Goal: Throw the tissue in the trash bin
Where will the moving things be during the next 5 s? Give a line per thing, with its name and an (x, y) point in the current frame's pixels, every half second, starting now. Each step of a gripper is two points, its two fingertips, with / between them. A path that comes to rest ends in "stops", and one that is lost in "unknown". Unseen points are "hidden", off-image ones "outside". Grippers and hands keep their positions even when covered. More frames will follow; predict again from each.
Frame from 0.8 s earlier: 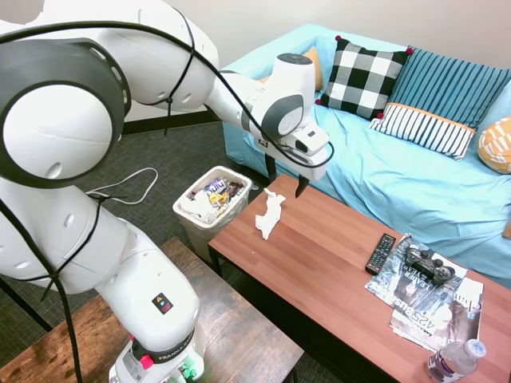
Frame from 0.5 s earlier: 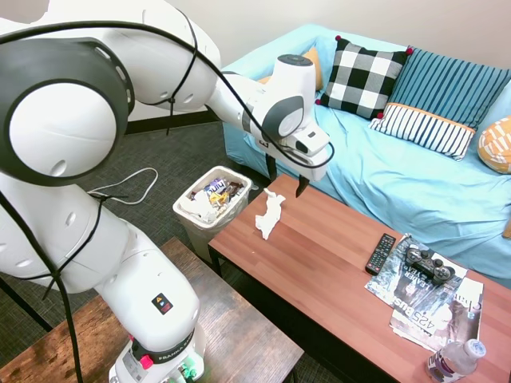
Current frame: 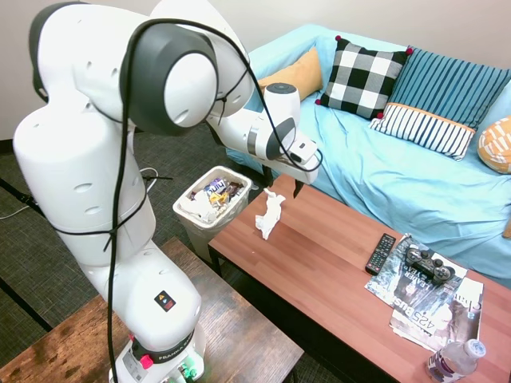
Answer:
crumpled white tissue: (269, 214) (269, 214) (269, 214) (269, 214) (270, 215) (260, 207) (247, 196) (231, 188) (209, 185) (205, 184) (214, 187)
gripper: (295, 194)/(274, 184) (285, 202)/(265, 194) (282, 215)/(262, 207) (283, 214)/(264, 207) (281, 215)/(267, 209) (280, 213)/(274, 210) (276, 193)/(276, 193) (239, 178)/(239, 178) (214, 172)/(214, 172) (217, 175)/(217, 175) (221, 174)/(215, 174)

